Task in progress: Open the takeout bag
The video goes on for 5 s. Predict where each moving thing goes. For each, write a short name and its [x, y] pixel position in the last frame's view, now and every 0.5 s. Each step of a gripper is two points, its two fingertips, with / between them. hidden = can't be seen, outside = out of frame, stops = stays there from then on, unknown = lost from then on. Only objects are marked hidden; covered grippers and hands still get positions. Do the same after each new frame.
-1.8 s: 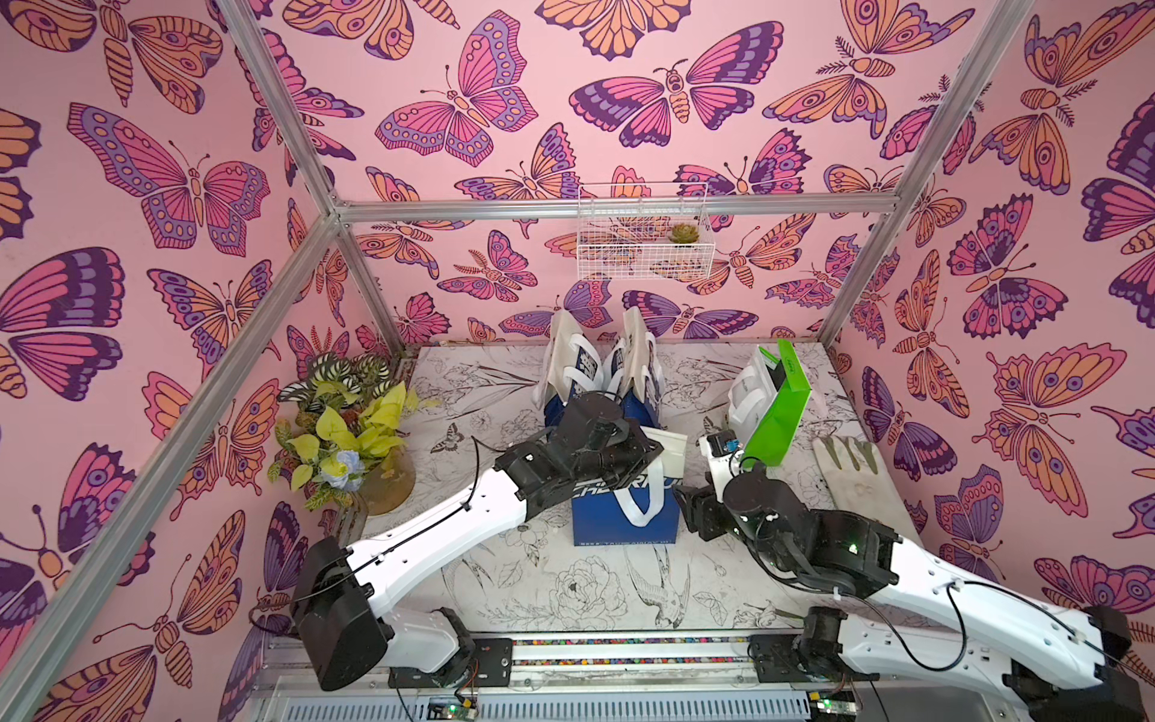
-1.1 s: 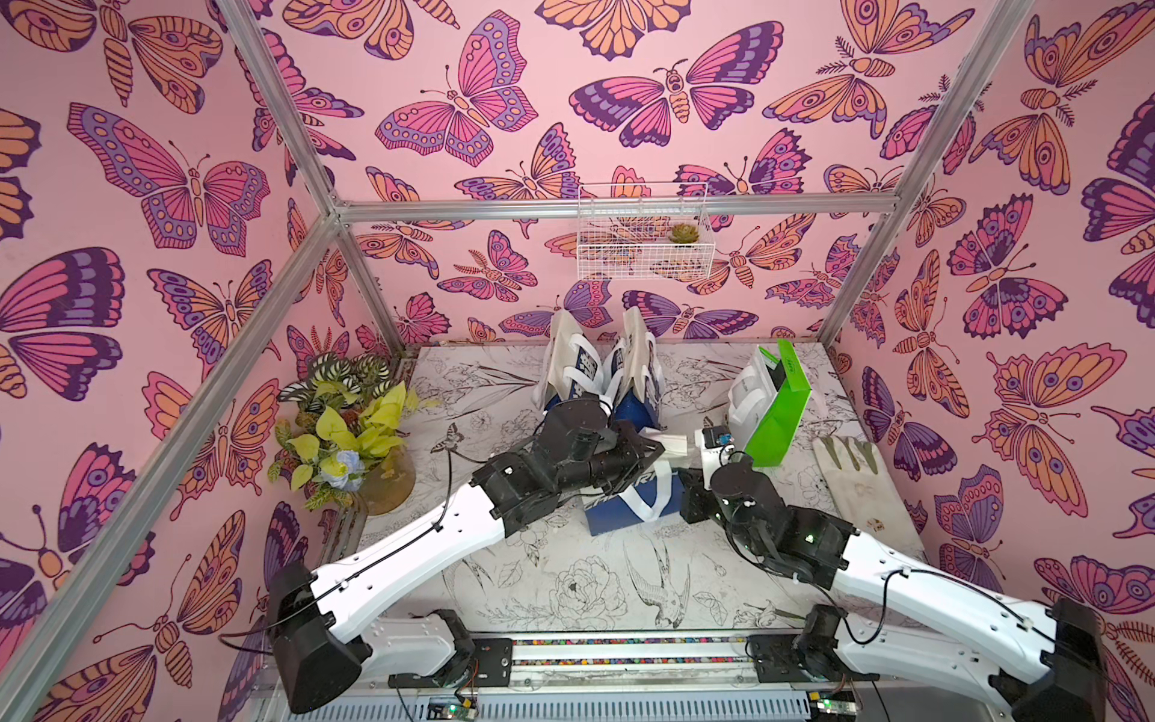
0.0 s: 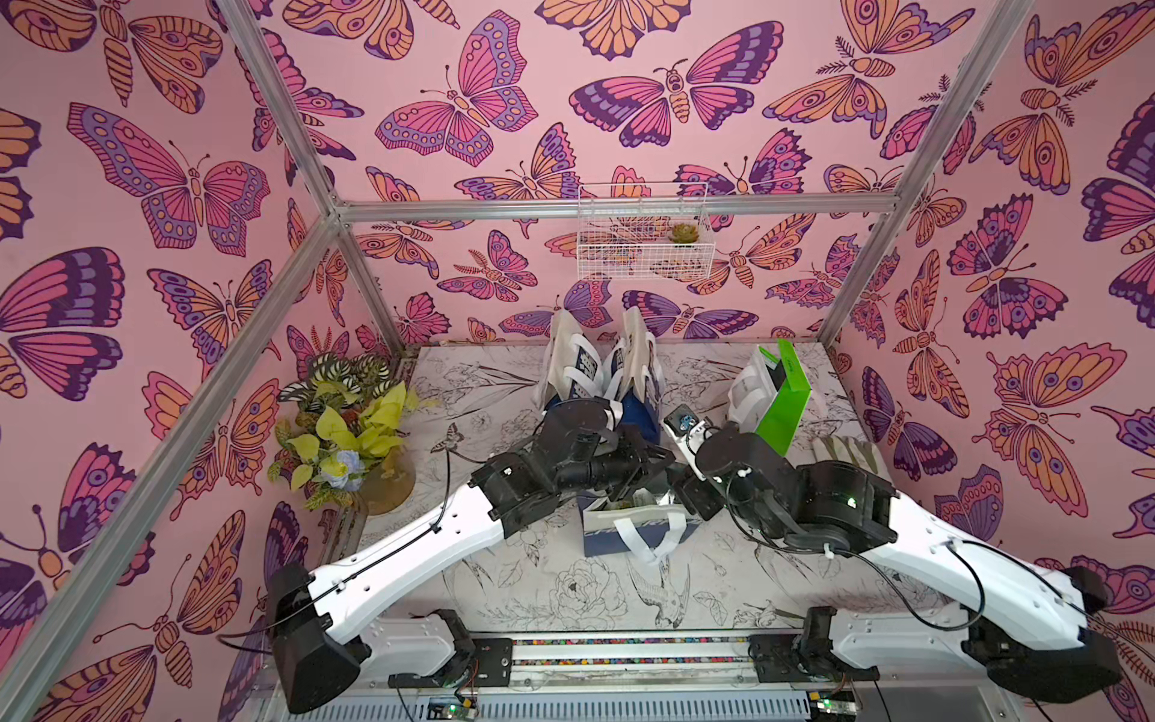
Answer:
blue and white takeout bag: [637, 505] [637, 505] [652, 516] [658, 515] [660, 513] [661, 515] stops
left gripper: [673, 457]/[666, 467] [664, 457]/[657, 469] [651, 452]/[642, 463] [649, 448]/[642, 459] [650, 445]/[643, 456] [650, 465]/[643, 477] [650, 492]/[644, 504] [647, 506]/[642, 519] [640, 482]/[636, 493] [650, 487]/[646, 499] [651, 503]/[647, 515]
right gripper: [664, 475]/[673, 466] [648, 484]/[659, 471] [691, 493]/[698, 482] [680, 490]/[688, 479] [676, 482]/[685, 471] [681, 482]/[689, 471] [686, 484]/[692, 473] [690, 486]/[695, 475] stops

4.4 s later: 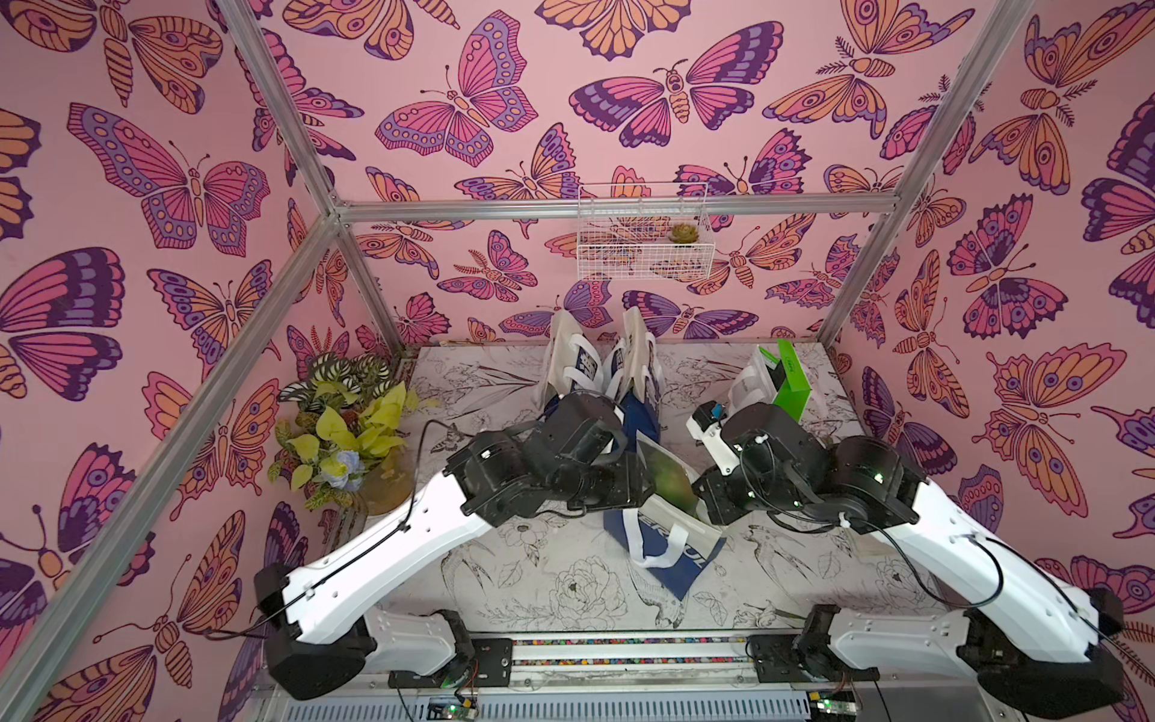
blue and white takeout bag: [664, 516] [667, 520] [674, 518] [711, 474] [734, 439] [721, 428] stops
left gripper: [650, 484]/[646, 496] [651, 500]/[647, 512] [655, 507]/[651, 518] [681, 453]/[679, 465] [698, 409]/[696, 421] [692, 392]/[690, 403] [694, 392]/[692, 403] [693, 395]/[692, 408] [661, 417]/[656, 434] [598, 446]/[591, 462] [570, 413]/[566, 427]
right gripper: [693, 491]/[697, 480] [694, 492]/[698, 481] [700, 488]/[703, 477] [736, 453]/[738, 442] [762, 424]/[762, 413] [760, 411]/[760, 400] [758, 408]/[758, 397] [756, 408]/[756, 397] [760, 402]/[760, 390] [762, 393]/[763, 378] [738, 413]/[736, 393]

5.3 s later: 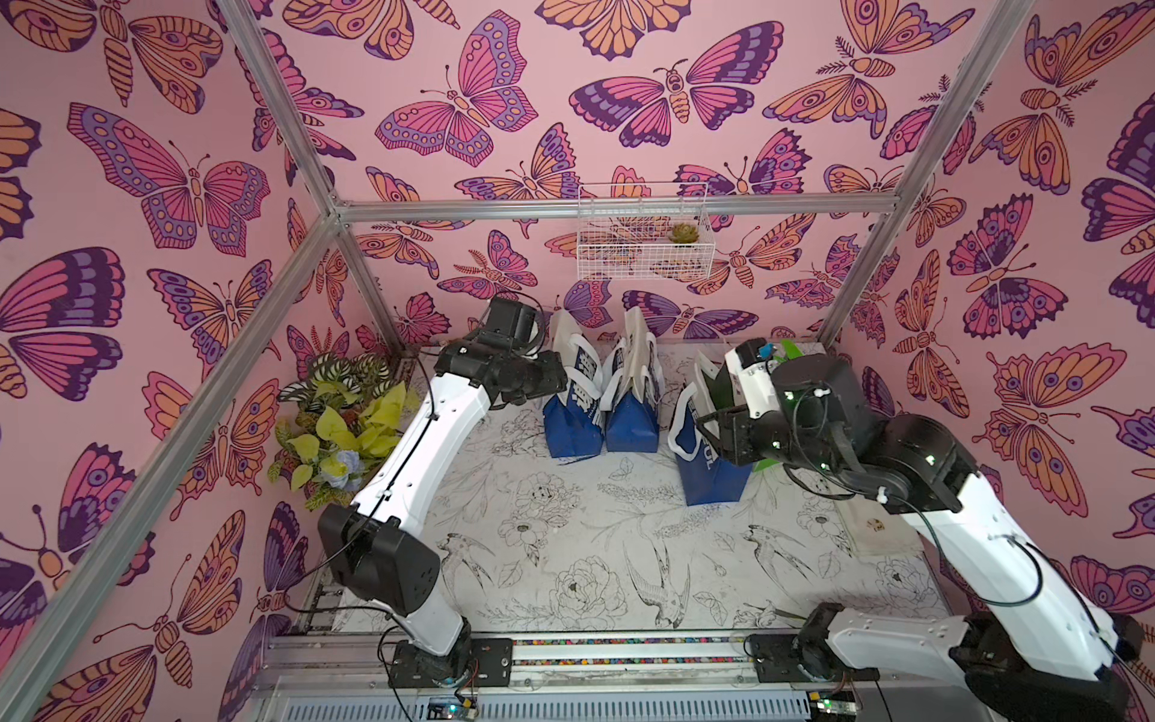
blue and white takeout bag: [632, 384] [632, 384] [632, 384] [632, 384] [633, 384] [636, 428] [639, 464] stops
blue and white takeout bag: [572, 388] [574, 388] [557, 394] [534, 399] stops
left gripper: [567, 374]/[563, 386] [563, 365]/[559, 377] [549, 370]/[545, 382] [540, 374]/[535, 385] [543, 384]/[538, 399] [593, 427]/[586, 445] [613, 421]/[594, 448] [611, 413]/[590, 442] [611, 411]/[590, 439] [618, 406]/[599, 431] [623, 402]/[607, 423]
right gripper: [706, 446]/[695, 421] [697, 453]/[691, 426] [665, 431]/[660, 410] [637, 396]/[636, 379] [628, 379]/[628, 366] [646, 432]/[645, 419] [659, 470]/[662, 457] [640, 443]/[638, 428] [637, 430]/[635, 416] stops

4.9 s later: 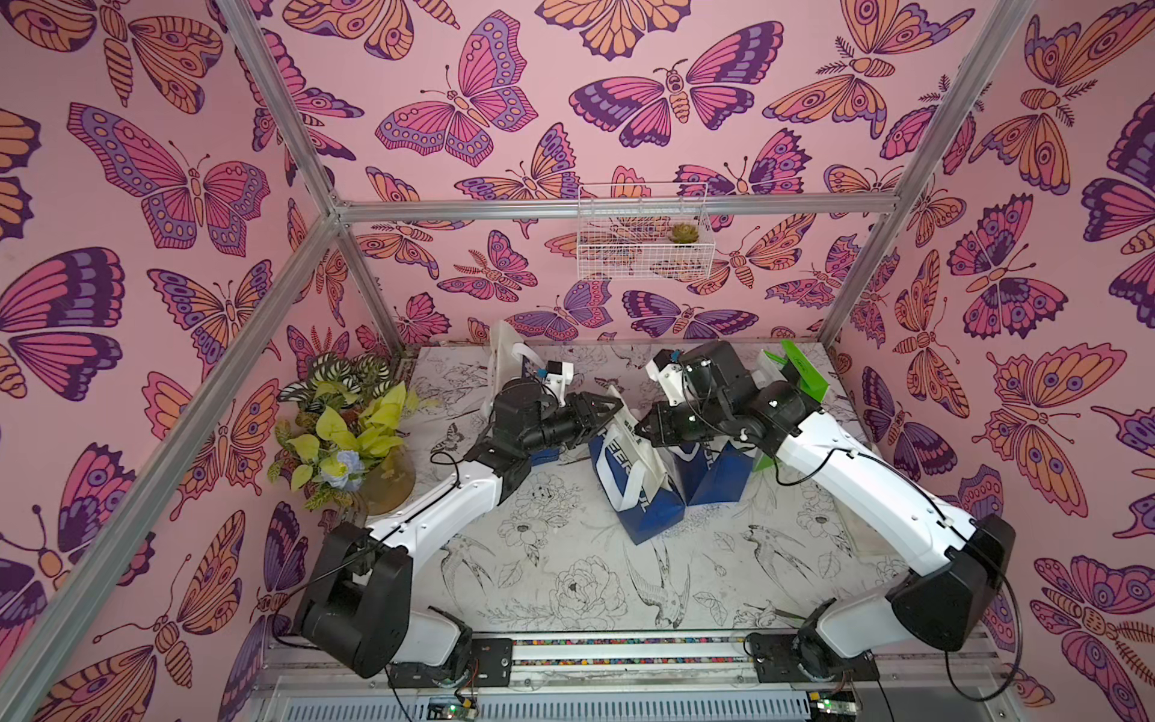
left gripper: [623, 403]/[606, 424] [623, 402]/[612, 417] [623, 406]/[616, 413] [618, 411]/[611, 420] [611, 416]/[604, 428] [607, 414]/[600, 428] [614, 418]/[605, 431] [633, 423]/[621, 439] [646, 424]/[635, 437] stops
right gripper: [635, 433]/[637, 424] [638, 433]/[640, 423] [644, 432]/[645, 422] [641, 441]/[643, 429] [622, 455]/[625, 442] [592, 440]/[598, 428] [610, 441]/[615, 428] [637, 454]/[638, 441] [648, 458]/[650, 445] [667, 459]/[670, 447] [667, 461]/[672, 450]

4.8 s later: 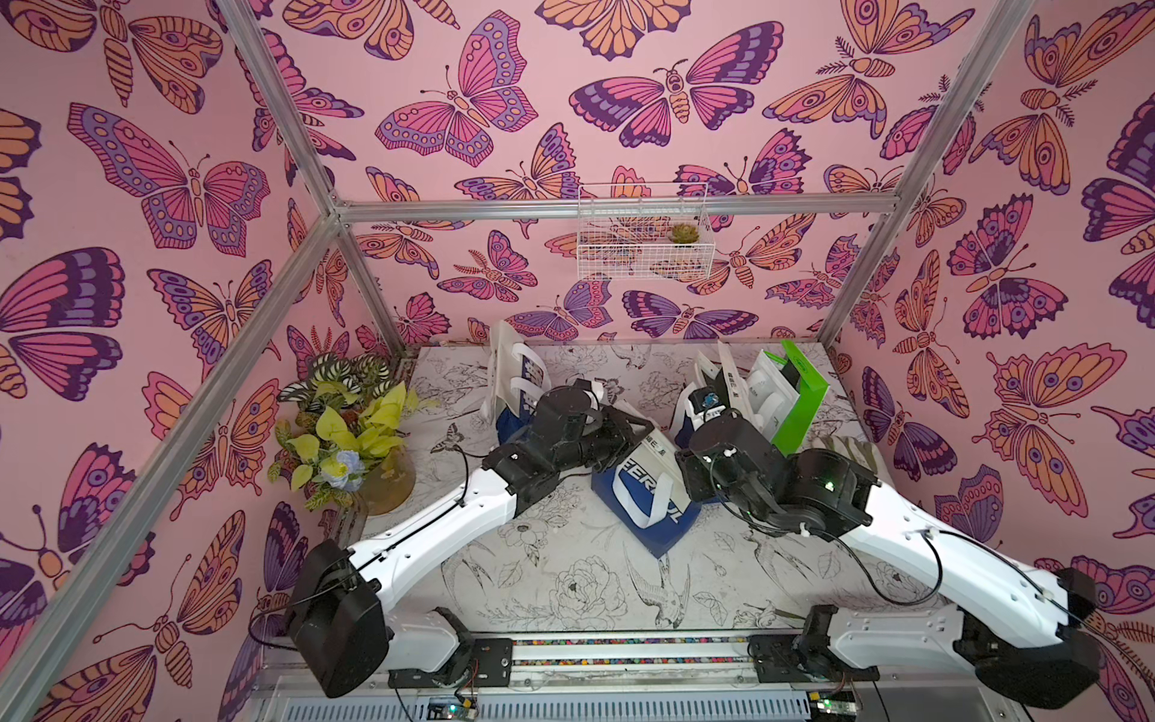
blue and white takeout bag: [648, 486] [647, 486] [648, 487] [653, 490] [646, 489] [638, 489] [633, 489] [633, 491] [632, 491] [625, 491] [632, 470]
left gripper: [653, 424]/[644, 435] [651, 424]/[642, 435] [649, 425]/[640, 436] [646, 427]/[637, 438] [630, 426]/[621, 437] [633, 426]/[623, 439] [632, 425]/[622, 439] [629, 421]/[615, 436] [617, 458]/[608, 475] [609, 481]/[601, 496] [601, 460]/[596, 474]
right gripper: [677, 462]/[680, 451] [653, 460]/[659, 448] [636, 463]/[643, 450] [638, 474]/[647, 461] [679, 469]/[686, 457] [646, 459]/[653, 447] [620, 453]/[628, 440] [627, 452]/[632, 438] [641, 453]/[644, 442] [635, 449]/[639, 439] [647, 426]/[650, 417]

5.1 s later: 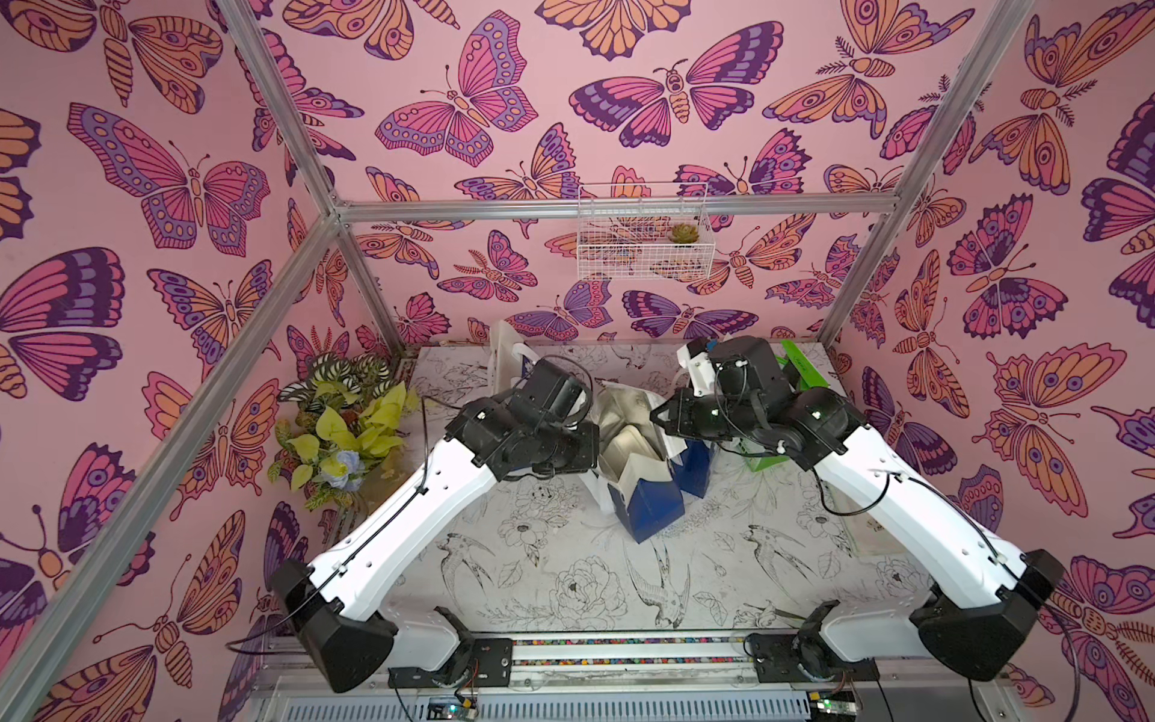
blue and white takeout bag: [635, 462] [637, 442] [664, 444] [646, 424] [631, 403] [614, 394] [610, 393] [609, 389] [605, 387] stops
left gripper: [599, 449]/[596, 464] [617, 410]/[612, 424] [633, 416]/[628, 431] [622, 398]/[616, 412] [611, 376]/[605, 391] [596, 366]/[591, 380] [597, 366]/[591, 381] [596, 361]/[589, 379] [579, 359]/[574, 379] [532, 378]/[530, 396] [517, 379]/[514, 397]
right gripper: [652, 419]/[655, 410] [668, 413]/[671, 404] [690, 421]/[694, 412] [670, 399]/[673, 390] [651, 377]/[654, 370] [639, 369]/[642, 362] [635, 367]/[639, 359] [638, 369]/[645, 359] [637, 367]/[649, 353] [642, 371]/[656, 357] [649, 422]/[646, 401]

